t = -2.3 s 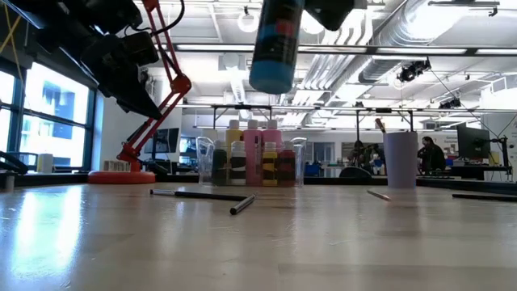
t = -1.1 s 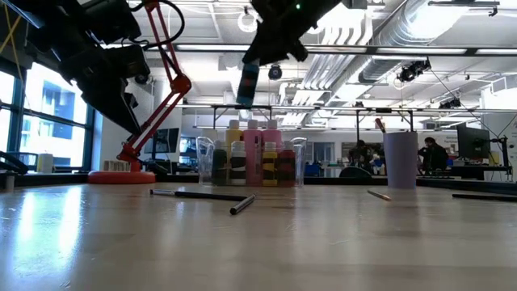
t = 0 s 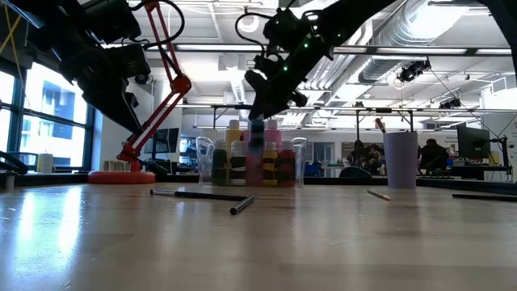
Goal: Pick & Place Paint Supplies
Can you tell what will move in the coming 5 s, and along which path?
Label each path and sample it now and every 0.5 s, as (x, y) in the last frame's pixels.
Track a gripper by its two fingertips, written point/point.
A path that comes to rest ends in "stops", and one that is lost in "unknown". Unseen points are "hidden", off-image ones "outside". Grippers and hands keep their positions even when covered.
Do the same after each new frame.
blue paint bottle: (256, 135) (257, 157) (256, 163) stops
robot's right gripper: (250, 116)/(256, 117) (249, 140)/(255, 141) (247, 143)/(254, 145) (246, 139)/(255, 141) (251, 83)/(257, 89) (305, 58)/(309, 72) (344, 80)/(359, 87) (424, 88)/(435, 89) outside outside outside

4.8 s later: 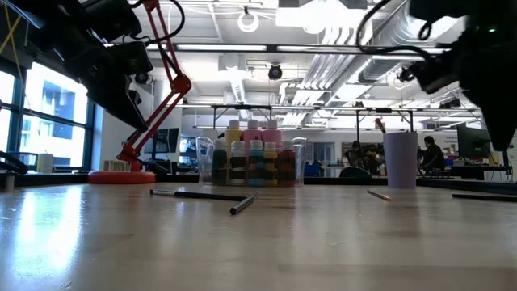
black paintbrush: (494, 198) (494, 198) (494, 198) (494, 198) (494, 198) (494, 198) (494, 198) (494, 198) (493, 199) (427, 202) (389, 199)
robot's right gripper: (504, 151)/(504, 151) outside outside outside outside (504, 166)/(504, 166) (512, 183)/(512, 183) outside outside (449, 202)/(449, 202) (386, 169)/(386, 169)

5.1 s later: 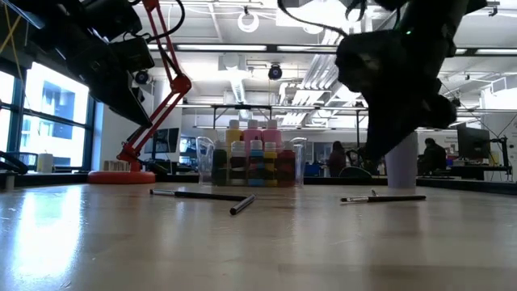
robot's left gripper: (149, 126)/(145, 122) (146, 123)/(143, 117) (157, 121)/(156, 117) (158, 121)/(156, 117) (158, 121)/(156, 117) (161, 118)/(160, 114) (156, 122)/(155, 118) (153, 125)/(151, 121) stops
robot's right gripper: (372, 160)/(373, 160) (324, 112)/(324, 112) (312, 103)/(312, 103) (306, 102)/(306, 102) (303, 100)/(303, 100) (282, 95)/(282, 95) (279, 97)/(279, 97) (287, 101)/(287, 101) (317, 96)/(317, 96) (336, 107)/(336, 107) (348, 123)/(336, 128)

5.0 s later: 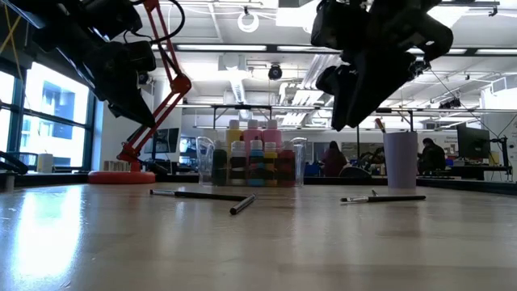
black paintbrush: (384, 199) (384, 199) (384, 199) (384, 199) (382, 199) (368, 172) (346, 128) (342, 110) (343, 97) (364, 148) (385, 198)
thin orange-tipped paintbrush: (375, 194) (375, 194) (375, 194) (375, 194) (375, 194) (373, 194) (371, 195) (356, 194) (338, 194) (325, 193) (312, 192)
robot's right gripper: (348, 123)/(336, 128) (348, 138)/(337, 141) (349, 189)/(337, 189) (351, 211)/(339, 209) (344, 211)/(344, 211) (348, 192)/(348, 192) (331, 104)/(331, 104) (337, 49)/(337, 49) (343, 58)/(343, 58) (345, 68)/(345, 68) (347, 104)/(347, 104)

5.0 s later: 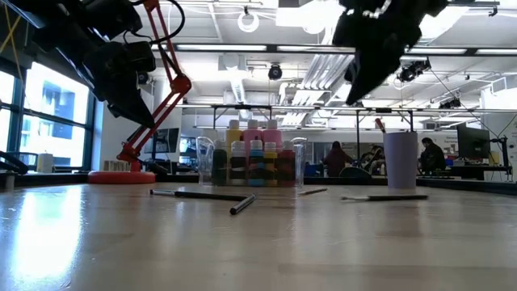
black paintbrush: (385, 198) hidden hidden hidden (515, 220) (508, 223) (495, 227) (486, 231) stops
thin orange-tipped paintbrush: (312, 192) (307, 191) (301, 191) stops
robot's left gripper: (152, 126)/(151, 122) (150, 128)/(149, 124) (151, 128)/(150, 124) (143, 139)/(142, 135) (141, 145)/(140, 141) (144, 142)/(144, 138) (158, 130)/(159, 124) (169, 101)/(167, 93) (182, 40)/(182, 40) outside outside
robot's right gripper: (347, 104)/(347, 104) (500, 148)/(500, 148) outside outside outside outside outside (449, 197)/(449, 197) (431, 184)/(431, 184) (405, 92)/(405, 92) (414, 51)/(414, 51)

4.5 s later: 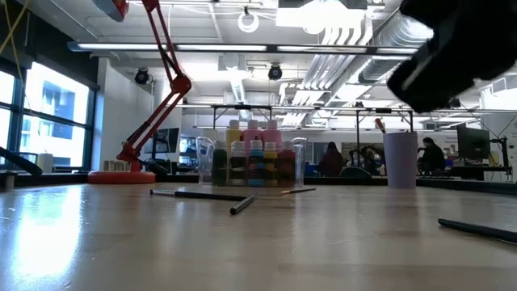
black paintbrush: (486, 231) (487, 231) (488, 231) (488, 231) (488, 231) (488, 231) (488, 231) (486, 231) (484, 232) (480, 224) (476, 215)
robot's left gripper: outside outside (499, 100)/(499, 99) (481, 197)/(482, 197) (475, 197)/(475, 197) (430, 227)/(430, 227) (426, 224)/(427, 224) stops
robot's right gripper: (405, 92)/(405, 92) (414, 51)/(414, 51) (418, 61)/(418, 61) (435, 56)/(435, 56) outside outside outside outside outside outside outside

